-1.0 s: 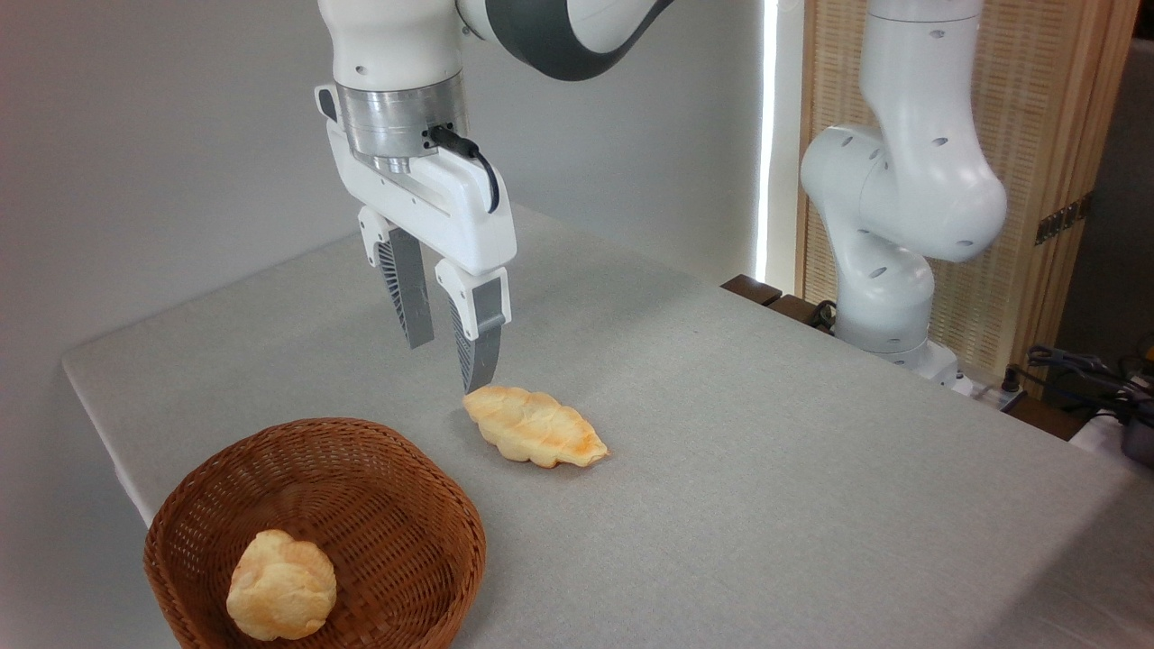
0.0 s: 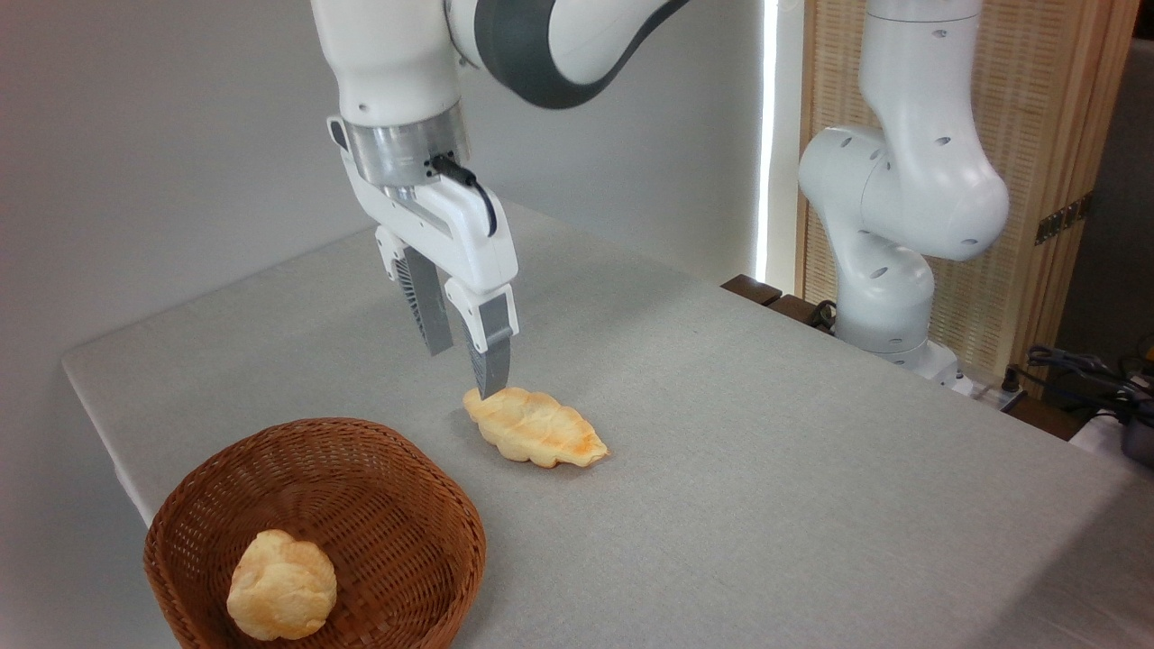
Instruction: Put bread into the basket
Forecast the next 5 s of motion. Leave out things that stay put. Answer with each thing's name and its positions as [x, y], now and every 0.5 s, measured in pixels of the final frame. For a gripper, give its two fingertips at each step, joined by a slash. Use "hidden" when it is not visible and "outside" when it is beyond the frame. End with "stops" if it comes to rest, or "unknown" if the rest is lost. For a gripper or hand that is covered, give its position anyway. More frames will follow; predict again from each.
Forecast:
long twisted bread: [534, 427] [534, 427] [534, 427] [534, 428] [534, 429] [534, 429] [531, 426] [483, 419] [375, 413] [301, 431] [298, 431]
robot gripper: [442, 350]/[494, 393] [490, 362]/[507, 406] [536, 395]/[517, 449] [541, 393]/[518, 448] [544, 393]/[519, 448] [542, 400]/[517, 453] [535, 405]/[516, 447] [483, 400]/[478, 431] [374, 387]/[385, 428] [299, 398]/[321, 447] [290, 391]/[326, 456]

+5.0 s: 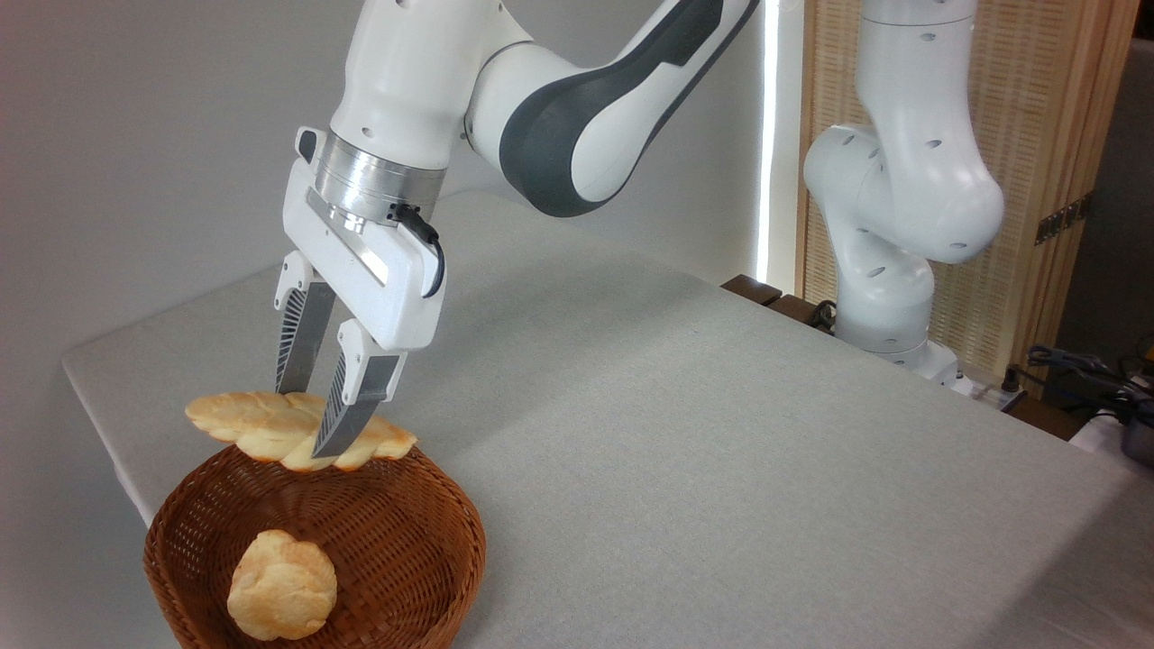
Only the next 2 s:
long twisted bread: [298, 431] [326, 528] stops
robot gripper: [290, 391]/[326, 456] [285, 397]/[328, 458] [297, 385]/[348, 444] [368, 353]/[428, 401] [378, 352]/[438, 397]

